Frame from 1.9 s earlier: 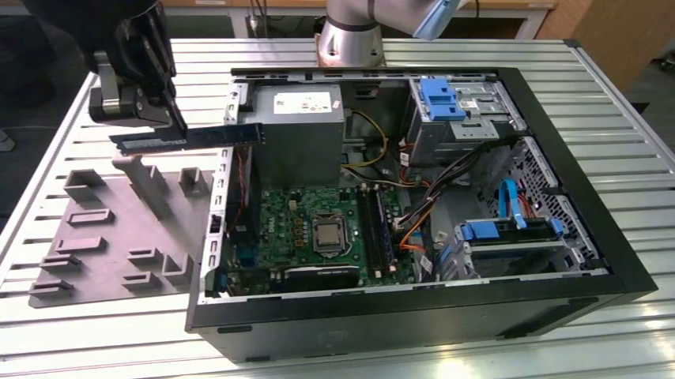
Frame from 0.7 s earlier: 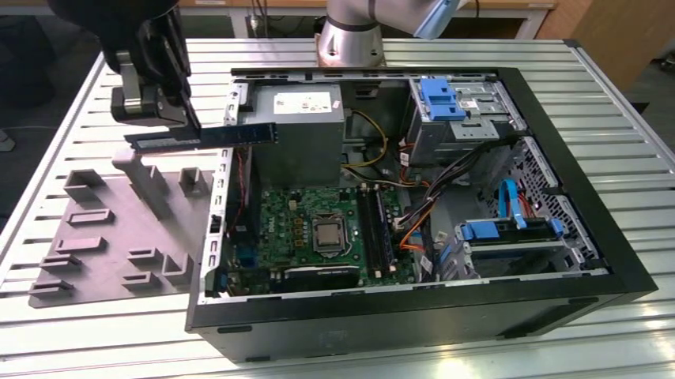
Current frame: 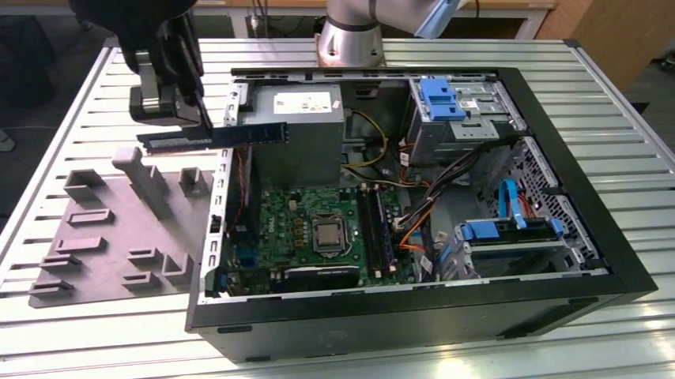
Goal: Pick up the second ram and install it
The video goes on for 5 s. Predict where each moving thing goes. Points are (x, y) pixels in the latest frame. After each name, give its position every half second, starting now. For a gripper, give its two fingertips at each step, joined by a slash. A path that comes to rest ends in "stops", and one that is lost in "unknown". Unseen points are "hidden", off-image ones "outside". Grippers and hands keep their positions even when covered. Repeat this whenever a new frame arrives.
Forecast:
dark blue RAM stick: (213, 138) (221, 138) (228, 138) (233, 137) (239, 137) (247, 137) (255, 137) (263, 136) (272, 136) (279, 136) (286, 135)
gripper: (199, 141)/(199, 143) (208, 141)/(208, 142) (215, 140)/(215, 142) (220, 140)/(220, 142) (226, 140)/(226, 141) (234, 140)/(234, 141) (242, 139)/(242, 141) (251, 139)/(251, 141) (259, 139)/(259, 140) (267, 139)/(267, 140) (275, 138)/(275, 140)

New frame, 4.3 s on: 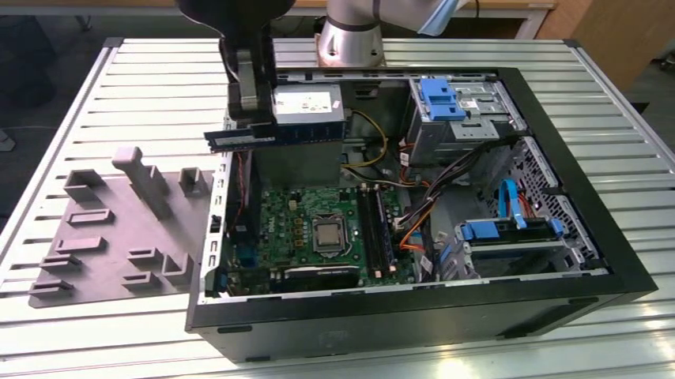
dark blue RAM stick: (276, 136) (283, 136) (290, 135) (297, 135) (304, 135) (312, 135) (317, 135) (321, 136) (321, 139) stops
gripper: (264, 139)/(264, 140) (272, 139)/(272, 140) (279, 138)/(279, 140) (286, 138)/(286, 140) (293, 138)/(293, 140) (301, 138)/(301, 139) (310, 138)/(310, 140) (310, 138)/(310, 140) (310, 140)/(311, 141) (312, 143)/(312, 144) (313, 145)/(313, 147)

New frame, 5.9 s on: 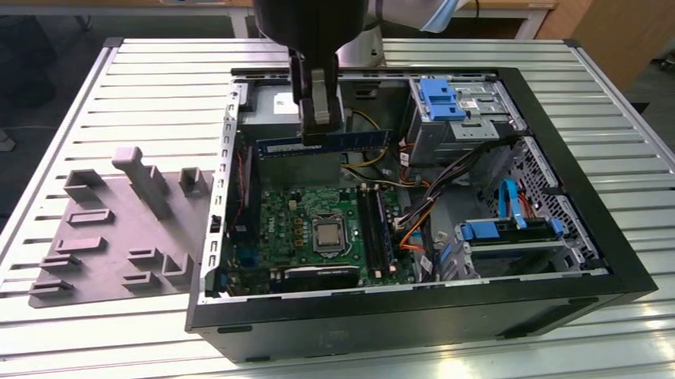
dark blue RAM stick: (324, 144) (326, 146) (328, 148) (331, 150) (333, 153) (335, 155) (336, 157) (339, 159) (340, 162) stops
gripper: (313, 146)/(314, 148) (315, 147)/(315, 149) (318, 149)/(318, 151) (320, 152)/(320, 153) (322, 154)/(322, 155) (325, 157)/(325, 158) (327, 159)/(327, 161) (329, 162)/(329, 163) (331, 164)/(331, 165) stops

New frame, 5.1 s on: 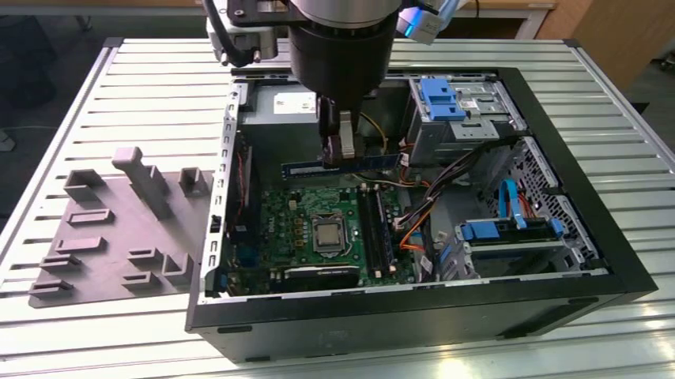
dark blue RAM stick: (342, 167) (341, 169) (341, 171) (341, 172) (341, 173) (341, 175) (341, 176) stops
gripper: (332, 168)/(333, 169) (332, 170)/(333, 171) (332, 171)/(333, 173) (332, 173)/(333, 174) (332, 174)/(333, 175) (332, 175)/(333, 177) (333, 177)/(333, 178) (333, 178)/(333, 179) stops

